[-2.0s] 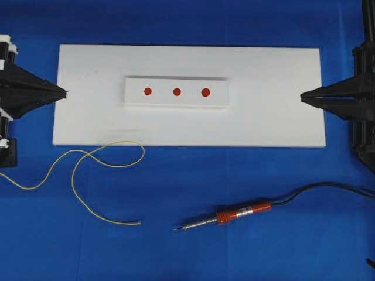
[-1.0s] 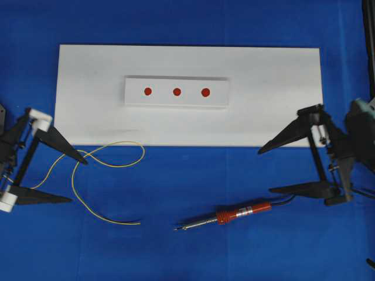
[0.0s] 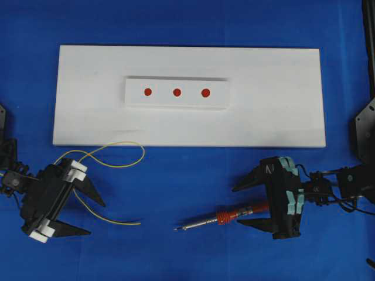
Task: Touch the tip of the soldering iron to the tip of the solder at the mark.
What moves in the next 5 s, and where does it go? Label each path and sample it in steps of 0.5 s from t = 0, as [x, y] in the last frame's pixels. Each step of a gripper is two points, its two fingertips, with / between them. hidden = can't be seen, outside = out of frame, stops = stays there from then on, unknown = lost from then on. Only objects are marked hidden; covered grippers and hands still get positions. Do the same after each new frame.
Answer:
red soldering iron: [230, 215] [230, 215] [230, 211] [236, 216] [242, 204] [238, 147] [236, 91] [237, 88] [235, 85] stops
yellow solder wire: [81, 174] [81, 174] [79, 173] [78, 172] [78, 167] [79, 151] [85, 139] [84, 138] [82, 137] stops
robot's left gripper: [102, 203]/[84, 235] [107, 211]/[95, 233] [96, 217]/[95, 220] [92, 218]/[91, 222] [96, 210]/[95, 213] [123, 147]/[123, 150] [134, 99]/[134, 103] [134, 90]/[135, 93] [128, 91]/[129, 94] [115, 101]/[115, 104] [122, 104]/[122, 107]
robot's right gripper: [241, 223]/[238, 187] [239, 222]/[237, 193] [238, 211]/[237, 206] [245, 219]/[244, 214] [253, 215]/[251, 209] [243, 151]/[244, 146] [244, 97]/[245, 92] [244, 93]/[246, 88] [243, 92]/[244, 87] stops

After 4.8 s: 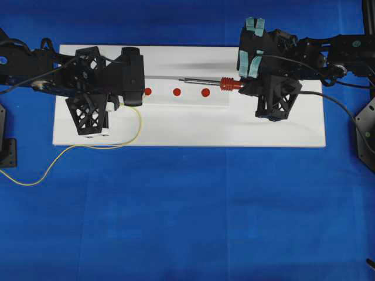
red soldering iron: [233, 84] [233, 84] [227, 84] [213, 87] [203, 90] [199, 92] stops
robot's right gripper: [240, 91]/[241, 86] [240, 91]/[241, 86] [236, 90]/[237, 85] [221, 93]/[221, 88] [210, 94]/[211, 89] [206, 96]/[207, 92] stops

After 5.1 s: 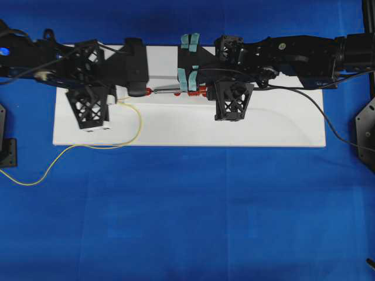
red soldering iron: [199, 91] [211, 88] [223, 85] [236, 84] [240, 84] [241, 84] [241, 85] [236, 88] [231, 90] [229, 91] [229, 91]
yellow solder wire: [81, 138] [77, 138] [73, 137] [74, 136] [81, 135] [87, 136] stops
robot's left gripper: [119, 99]/[119, 102] [98, 95]/[99, 99] [98, 95]/[98, 99] [99, 95]/[100, 98] [139, 92]/[139, 96] [152, 96]/[153, 99] [153, 102]/[154, 105] stops
robot's right gripper: [206, 95]/[207, 90] [206, 94]/[207, 89] [220, 89]/[221, 84] [248, 92]/[249, 87] [249, 91]/[249, 86] [249, 91]/[250, 86] [250, 91]/[250, 86] [244, 95]/[245, 90] [239, 97]/[240, 92] stops

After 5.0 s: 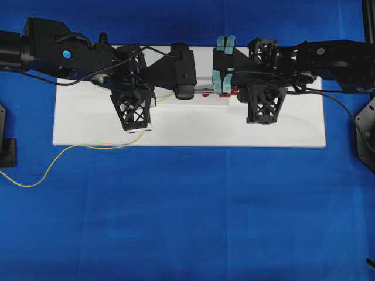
red soldering iron: [229, 91] [229, 91] [229, 91] [229, 91] [229, 91] [229, 91] [239, 88] [255, 83] [265, 83] stops
yellow solder wire: [90, 135] [90, 135] [90, 135] [90, 135] [87, 135] [84, 136] [81, 136] [83, 136] [88, 135] [99, 134] [102, 133]
robot's left gripper: [154, 102]/[154, 105] [154, 102]/[154, 105] [154, 102]/[154, 105] [154, 102]/[155, 105] [154, 102]/[155, 105] [138, 95]/[138, 99] [132, 95]/[133, 99] [133, 95]/[133, 99] [150, 95]/[150, 99] [184, 99]/[185, 103] [183, 101]/[184, 104]
robot's right gripper: [238, 97]/[239, 92] [238, 97]/[239, 92] [238, 97]/[239, 92] [238, 97]/[239, 92] [238, 97]/[239, 92] [238, 97]/[239, 92] [238, 92]/[239, 88] [271, 92]/[272, 87] [277, 89]/[278, 84] stops

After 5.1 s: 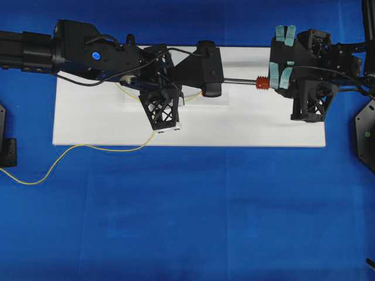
red soldering iron: [268, 83] [263, 87] [261, 89] [259, 90] [258, 91] [258, 91] [258, 91] [258, 91] [262, 90] [273, 86] [279, 94]
yellow solder wire: [103, 133] [103, 133] [103, 133] [103, 133] [103, 133] [103, 133] [103, 133] [101, 133] [98, 133] [96, 134] [93, 139]
robot's left gripper: [183, 101]/[184, 104] [183, 101]/[183, 104] [183, 101]/[184, 104] [183, 101]/[184, 104] [185, 100]/[185, 104] [185, 101]/[185, 104] [185, 101]/[185, 105] [184, 101]/[185, 105] [164, 95]/[164, 98] [161, 95]/[162, 99] [160, 99]/[160, 102]
robot's right gripper: [277, 90]/[278, 85] [272, 94]/[273, 89] [270, 95]/[270, 90] [269, 98]/[270, 93] [268, 98]/[269, 93] [268, 98]/[269, 93] [268, 98]/[269, 93] [268, 98]/[269, 93] [268, 98]/[269, 93] [276, 92]/[277, 87] [288, 91]/[290, 86]

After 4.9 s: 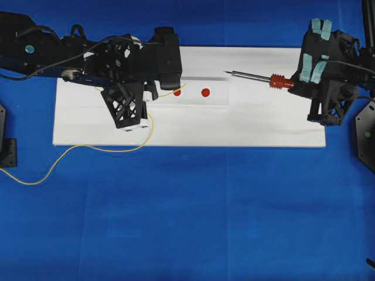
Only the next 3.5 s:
red soldering iron: [282, 83] [264, 145] [244, 193] [237, 204] stops
yellow solder wire: [94, 135] [89, 156] [88, 170] [88, 173] stops
robot's left gripper: [160, 96]/[160, 99] [156, 156]/[156, 160] [133, 208]/[132, 212] [133, 210]/[132, 214] [131, 194]/[125, 227] [118, 139]/[112, 175] [82, 91]/[79, 128] [55, 96]/[52, 131]
robot's right gripper: [290, 90]/[292, 85] [273, 149]/[274, 143] [254, 199]/[253, 194] [245, 209]/[244, 204] [247, 217]/[244, 180] [270, 159]/[269, 120] [304, 126]/[306, 87] [306, 136]/[306, 98]

